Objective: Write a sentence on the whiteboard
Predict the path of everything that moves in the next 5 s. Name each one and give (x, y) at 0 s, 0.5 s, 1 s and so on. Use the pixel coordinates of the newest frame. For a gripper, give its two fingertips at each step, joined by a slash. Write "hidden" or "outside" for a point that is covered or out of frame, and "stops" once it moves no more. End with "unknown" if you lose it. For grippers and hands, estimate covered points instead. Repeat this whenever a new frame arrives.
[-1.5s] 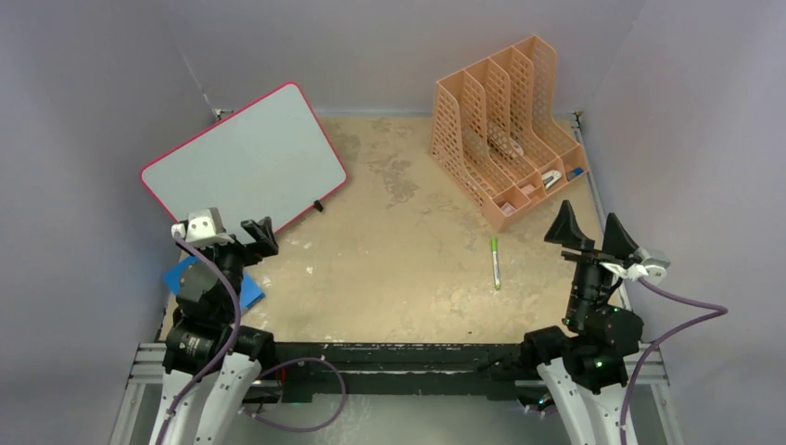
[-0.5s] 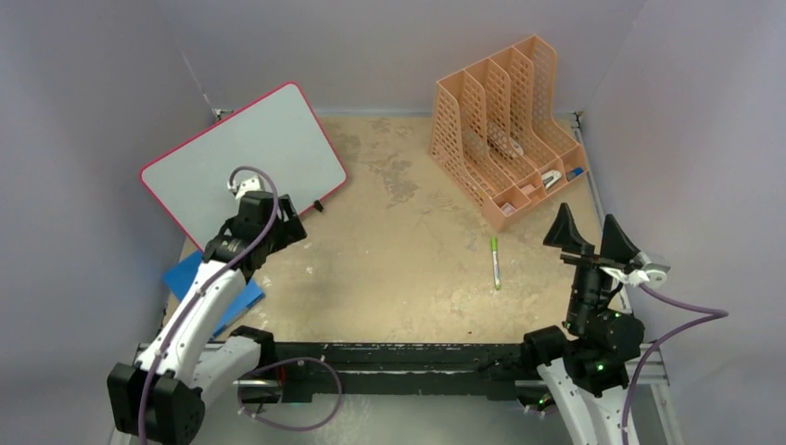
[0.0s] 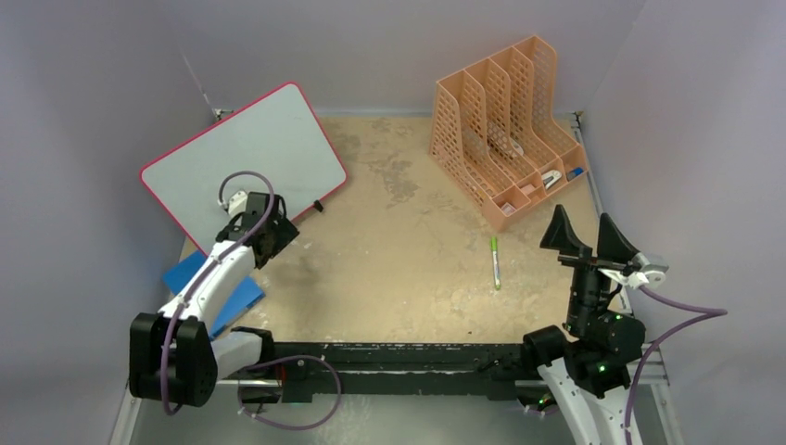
red-framed whiteboard: (246, 171) (244, 171) (243, 171) (256, 173) (292, 179) (326, 184) (354, 188) (378, 192) stops
robot's left gripper: (266, 254)/(289, 235) (264, 254)/(280, 237) (269, 244)/(272, 240) (277, 243)/(280, 241) (310, 249)/(314, 247) (333, 261)/(337, 259) (362, 261)/(366, 260) (370, 265)/(376, 263) (368, 266)/(386, 261) (348, 243)/(380, 243) (327, 202)/(360, 214)
robot's right gripper: (561, 203)/(603, 210) (559, 203)/(601, 210) (558, 203)/(600, 209) (557, 203)/(600, 209) (557, 203)/(600, 209) (557, 203)/(600, 209) (557, 203)/(600, 209) (557, 203)/(600, 209) (542, 186)/(586, 190) (490, 169)/(527, 178) (470, 225)/(499, 239)

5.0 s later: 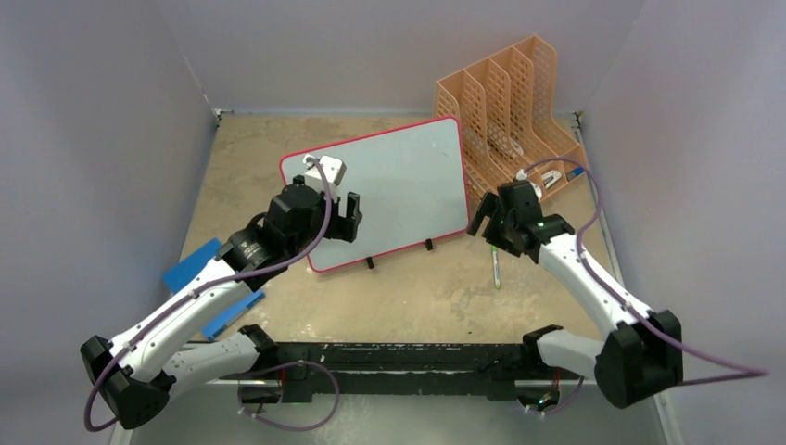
white marker pen: (496, 266) (493, 265) (490, 264) (486, 263) (468, 254) (433, 241) (394, 246) (384, 241) (381, 241) (372, 238) (362, 235)
green marker cap: (494, 243) hidden hidden hidden hidden (431, 222) (385, 226) (374, 223) (370, 221) (356, 219) (337, 220)
robot's left gripper: (327, 202)/(360, 214) (322, 207)/(354, 221) (324, 207)/(355, 221) (325, 207)/(356, 222) (331, 210)/(361, 224) (350, 215)/(379, 224) (366, 221)/(388, 222) (368, 217)/(381, 214) (371, 212)/(375, 210) (359, 212)/(361, 210) (338, 214)/(339, 211)
robot's right gripper: (470, 229)/(499, 243) (483, 258)/(503, 272) (483, 262)/(496, 270) (483, 264)/(486, 265) (471, 265)/(471, 265) (434, 241)/(434, 241) (396, 245)/(397, 245) (383, 240)/(383, 239) (381, 242)/(381, 242) (372, 242)/(382, 235) (376, 231)/(389, 223)

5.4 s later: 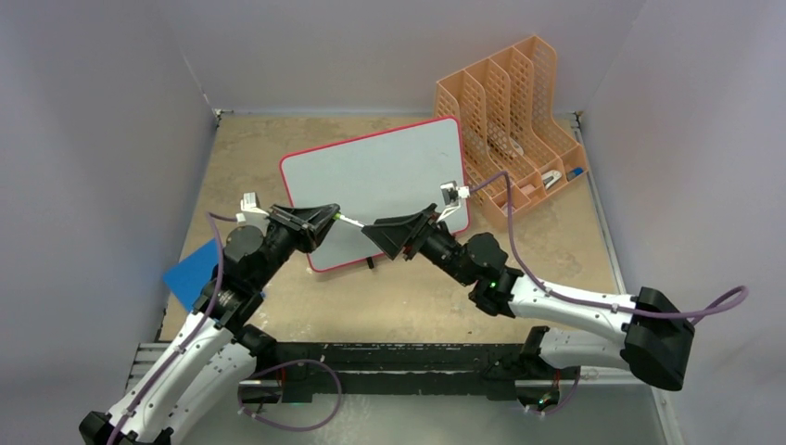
white marker pen: (359, 225) (362, 220) (361, 218) (362, 218) (365, 218) (385, 209) (405, 201) (424, 197) (435, 196) stops
green marker cap: (334, 215) (336, 209) (335, 207) (334, 206) (324, 205) hidden hidden hidden (365, 305) stops
robot's left gripper: (336, 208)/(336, 205) (337, 202)/(336, 199) (337, 200)/(336, 197) (337, 200)/(336, 197) (327, 199)/(325, 196) (322, 202)/(322, 199) (349, 241)/(352, 239) (370, 287)/(374, 287) (365, 301)/(369, 303) (365, 306)/(369, 308) (360, 304)/(374, 309)
robot's right gripper: (364, 227)/(375, 220) (361, 225)/(368, 222) (360, 213)/(364, 212) (359, 213)/(361, 213) (373, 217)/(374, 217) (391, 214)/(392, 214) (416, 202)/(418, 202) (429, 198)/(432, 198) (443, 196)/(446, 196) stops

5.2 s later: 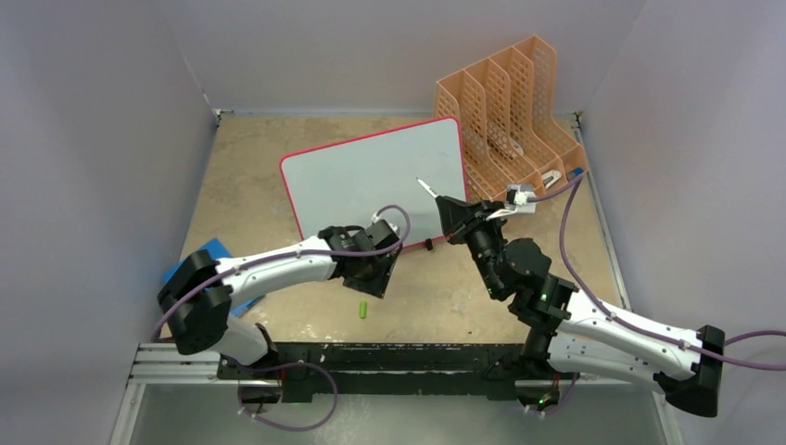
white marker pen: (435, 197) (429, 191) (414, 186) (389, 186) (370, 187) (354, 193) (338, 198) (332, 201) (329, 203) stops
robot's left gripper: (364, 288)/(380, 294) (332, 202)/(357, 206) (272, 163)/(299, 160) (262, 172)/(276, 170) (280, 181)/(286, 182) (293, 188)/(294, 189) (295, 190)/(296, 191) (303, 193)/(303, 193) stops
robot's right gripper: (440, 196)/(442, 196) (435, 192)/(437, 192) (417, 185)/(420, 185) (388, 185)/(392, 184) (367, 186)/(370, 185) (355, 190)/(358, 188) (334, 198)/(337, 196) (325, 197)/(327, 195) stops

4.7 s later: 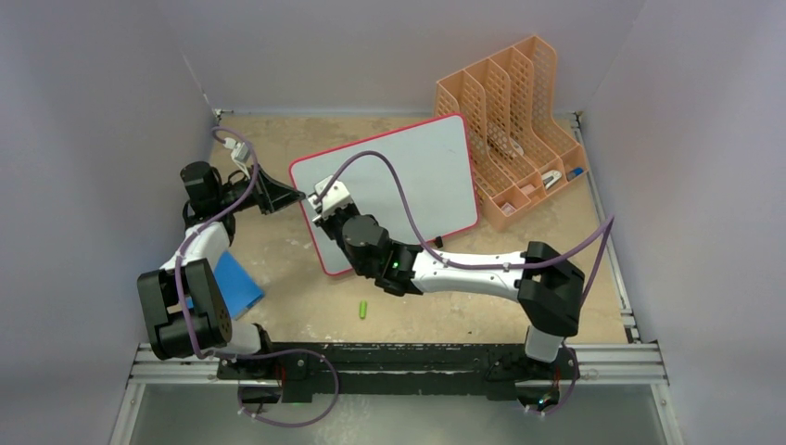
robot's right gripper: (322, 197)/(325, 195) (322, 200)/(325, 198) (320, 207)/(323, 205) (321, 216)/(323, 214) (321, 216)/(324, 214) (321, 212)/(324, 210) stops

